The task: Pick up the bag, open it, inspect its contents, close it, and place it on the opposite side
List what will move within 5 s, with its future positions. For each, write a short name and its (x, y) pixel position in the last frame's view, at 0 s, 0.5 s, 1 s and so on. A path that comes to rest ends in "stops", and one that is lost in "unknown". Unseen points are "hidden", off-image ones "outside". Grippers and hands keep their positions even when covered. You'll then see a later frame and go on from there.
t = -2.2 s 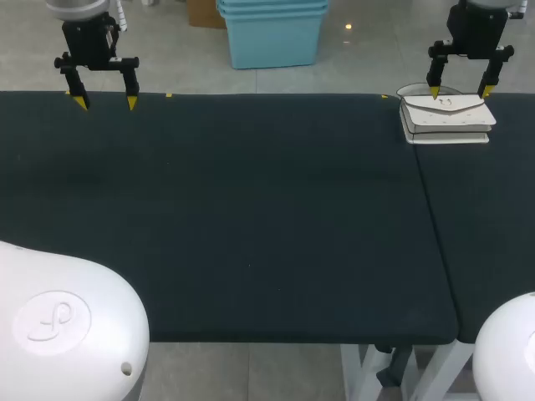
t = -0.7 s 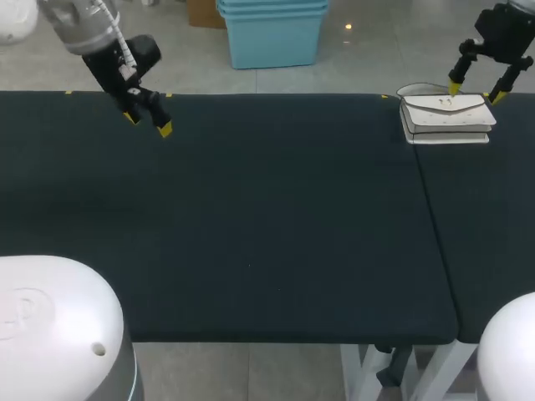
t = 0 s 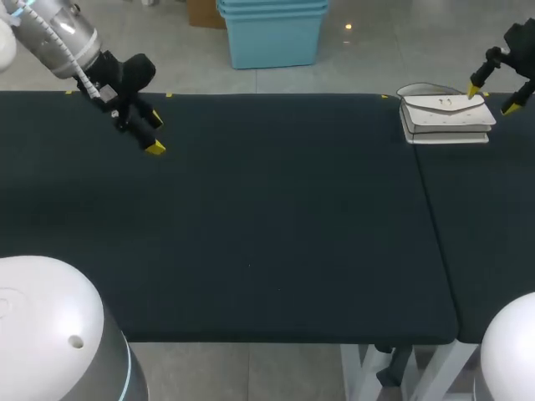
white handbag: (447, 118) (447, 118) (447, 118) (447, 118) (445, 119) (438, 122) (431, 126) (420, 134) (407, 149) (396, 157) (370, 173)
robot's right gripper: (490, 102) (492, 106) (494, 112) (496, 110) (489, 113) (486, 115) (478, 118) (464, 128) (449, 142) (448, 145) (415, 171)

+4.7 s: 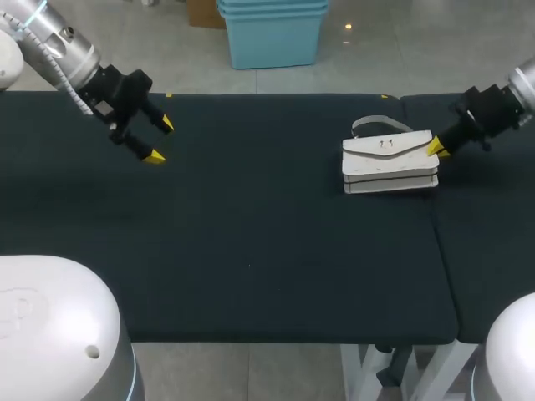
white handbag: (390, 160) (358, 182) (324, 188) (294, 193) (277, 194) stops
robot's left gripper: (162, 141) (162, 141) (162, 141) (162, 141) (162, 141) (162, 141) (162, 141) (162, 141) (162, 141) (162, 141) (166, 131)
robot's right gripper: (434, 154) (402, 179) (369, 191) (339, 194) (322, 192) (324, 192) (328, 188) (348, 171) (346, 160) (331, 171) (331, 179)

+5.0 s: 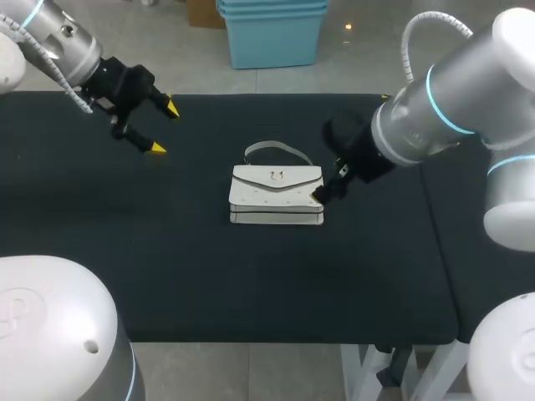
robot's left gripper: (166, 131) (183, 140) (194, 143) (198, 142) (207, 143) (208, 143) (213, 143) (215, 145) (220, 144) (228, 150) (234, 170)
robot's right gripper: (331, 179) (315, 195) (304, 205) (295, 208) (290, 207) (298, 202) (305, 201) (306, 200) (303, 204) stops

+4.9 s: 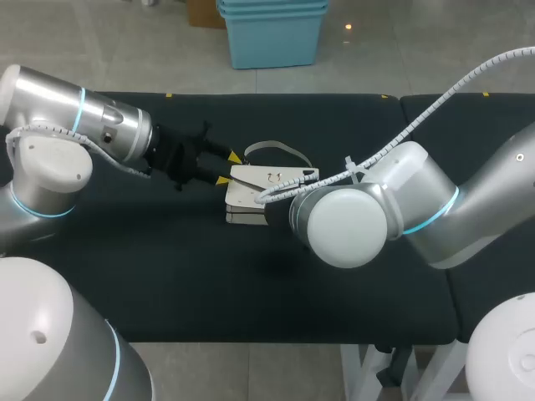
robot's left gripper: (232, 168) (239, 178) (245, 182) (253, 178) (252, 166) (249, 153) (247, 144) (249, 152) (253, 163) (260, 162) (263, 161)

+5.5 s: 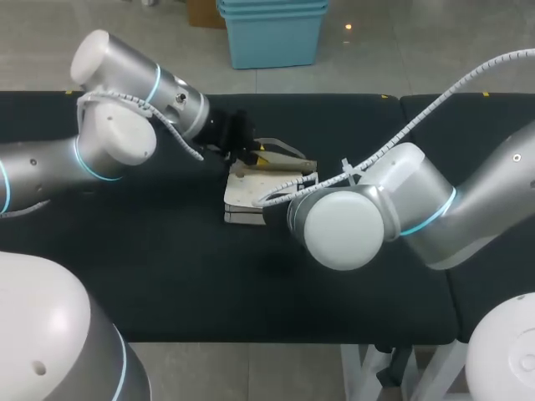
white handbag: (271, 186) (269, 174) (266, 161) (265, 156) (263, 152) (262, 153) (262, 154) (262, 155) (260, 158) stops
robot's left gripper: (263, 158) (261, 144) (256, 121) (250, 110) (250, 106) (248, 112) (247, 115) (248, 114) (247, 115) stops
robot's right gripper: (301, 205) (294, 191) (294, 170) (291, 153) (291, 139) (290, 133) (290, 132) (290, 134) (288, 139) (287, 140) (286, 144)

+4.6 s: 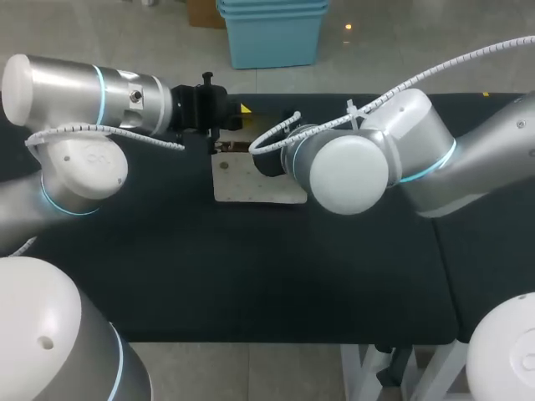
robot's right gripper: (286, 140) (286, 145) (287, 145) (289, 145) (286, 148) (283, 147) (282, 157) (280, 163) stops

